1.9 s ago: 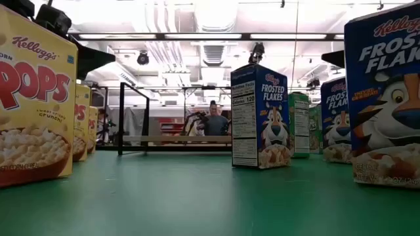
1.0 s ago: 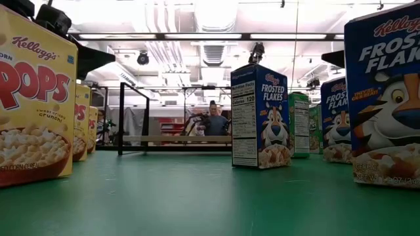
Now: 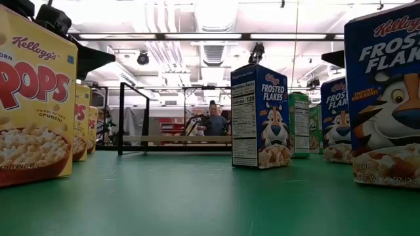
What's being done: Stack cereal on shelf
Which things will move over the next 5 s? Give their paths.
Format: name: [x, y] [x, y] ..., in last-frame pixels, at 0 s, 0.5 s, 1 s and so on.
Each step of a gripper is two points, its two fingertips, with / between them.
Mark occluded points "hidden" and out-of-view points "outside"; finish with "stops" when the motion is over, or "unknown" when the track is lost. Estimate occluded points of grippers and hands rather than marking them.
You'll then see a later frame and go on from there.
robot's left gripper: [115, 60]/[115, 60] [115, 60]/[115, 60] [115, 60]/[115, 60] [115, 60]/[115, 60] [115, 53]/[115, 53] [110, 22]/[110, 22] [105, 4]/[105, 4] outside outside outside outside
robot's right gripper: [320, 70]/[320, 70] [320, 70]/[320, 70] [320, 70]/[320, 70] [320, 70]/[320, 70] [320, 70]/[320, 70] [319, 60]/[319, 60] [318, 51]/[318, 51] [315, 35]/[315, 35] [292, 29]/[292, 29] [273, 48]/[273, 48] [270, 53]/[270, 53]

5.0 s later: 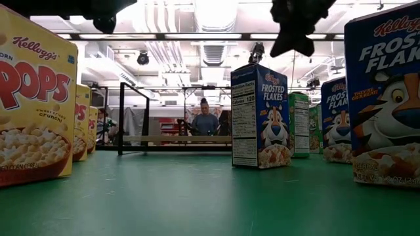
blue Frosted Flakes box: [261, 117] [261, 117] [261, 117] [261, 117] [261, 117] [261, 117] [260, 116] [247, 97] [217, 91] [236, 135] [243, 146]
robot's right gripper: [270, 53]/[270, 53] [279, 27]/[279, 27] [266, 32]/[264, 34] [271, 54]/[252, 67] [280, 87]/[256, 96] [277, 90]/[259, 97] [274, 90]/[259, 97] [260, 70]/[251, 81] [214, 22]/[214, 37] [206, 33]/[208, 44] [222, 68]/[224, 75]

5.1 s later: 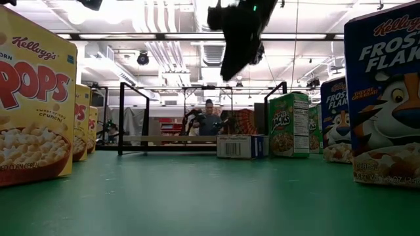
blue Frosted Flakes box: [243, 146] [243, 146] [243, 146] [243, 146] [243, 146] [243, 146] [243, 146] [235, 134] [238, 147] stops
robot's left gripper: outside outside outside outside outside outside outside outside outside outside [210, 60]/[210, 60]
robot's right gripper: [224, 83]/[226, 87] [229, 119]/[229, 119] [234, 128]/[234, 128] [231, 129]/[231, 129] [231, 132]/[231, 132] [231, 131]/[231, 131] [231, 133]/[231, 133] [221, 139]/[221, 139] [223, 120]/[223, 120] [234, 58]/[234, 58] [252, 52]/[252, 52]

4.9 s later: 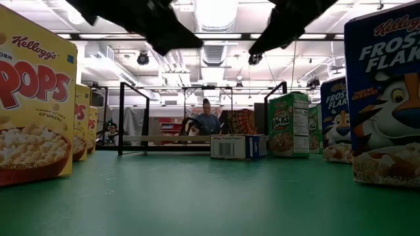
blue Frosted Flakes box: [238, 147] [238, 147] [238, 147] [236, 147] [233, 147] [231, 147] [230, 147] [229, 145] [227, 128] [236, 147] [236, 142]
robot's left gripper: [204, 48]/[204, 48] [224, 105]/[224, 105] [227, 131]/[227, 131] [225, 135]/[225, 135] [220, 131]/[220, 131] [218, 132]/[218, 132] [212, 130]/[212, 130] [209, 133]/[209, 133] [204, 139]/[204, 139] [212, 131]/[212, 131] [215, 135]/[215, 135]

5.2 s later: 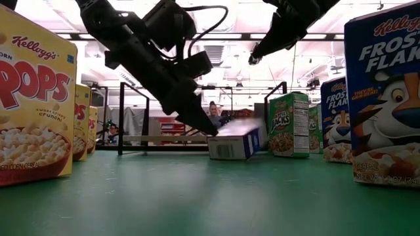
blue Frosted Flakes box: [236, 140] [239, 137] [262, 147] [262, 147] [262, 147] [261, 146] [252, 147] [246, 146] [250, 141] stops
robot's left gripper: [213, 138]/[213, 138] [202, 152]/[202, 152] [206, 141]/[206, 141] [196, 106]/[196, 106] [195, 109]/[195, 109] [196, 108]/[196, 108] [210, 84]/[209, 86] [204, 96]/[200, 101] [205, 95]/[199, 100] [205, 95]/[197, 104] [204, 106]/[194, 117]
robot's right gripper: [254, 57]/[254, 57] [254, 57]/[254, 57] [253, 70]/[253, 70] [270, 112]/[270, 112] [291, 127]/[291, 127] [301, 141]/[301, 141] [301, 143]/[301, 143] [271, 132]/[271, 132] [283, 144]/[283, 144] stops

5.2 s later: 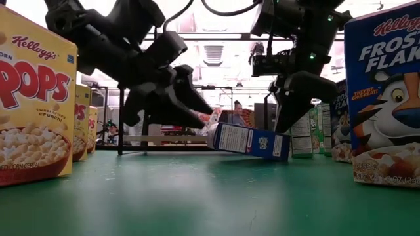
blue Frosted Flakes box: [249, 141] [249, 141] [250, 143] [251, 146] [252, 146] [253, 143] [254, 139] [257, 135] [260, 131] [262, 126] [263, 122]
robot's left gripper: [211, 112]/[203, 124] [213, 109]/[203, 128] [221, 129]/[208, 152] [220, 124]/[209, 148] [213, 111]/[204, 134] [213, 108]/[203, 135] [216, 111]/[206, 137] [223, 120]/[211, 148] [231, 117]/[223, 145] [236, 72]/[237, 89] [237, 68]/[239, 82]
robot's right gripper: [284, 146]/[284, 146] [284, 147]/[284, 147] [281, 146]/[281, 146] [285, 148]/[285, 148] [287, 152]/[287, 152] [283, 146]/[283, 146] [290, 151]/[290, 151] [288, 151]/[288, 151] [287, 150]/[287, 150] [273, 121]/[273, 121] [278, 116]/[278, 116]

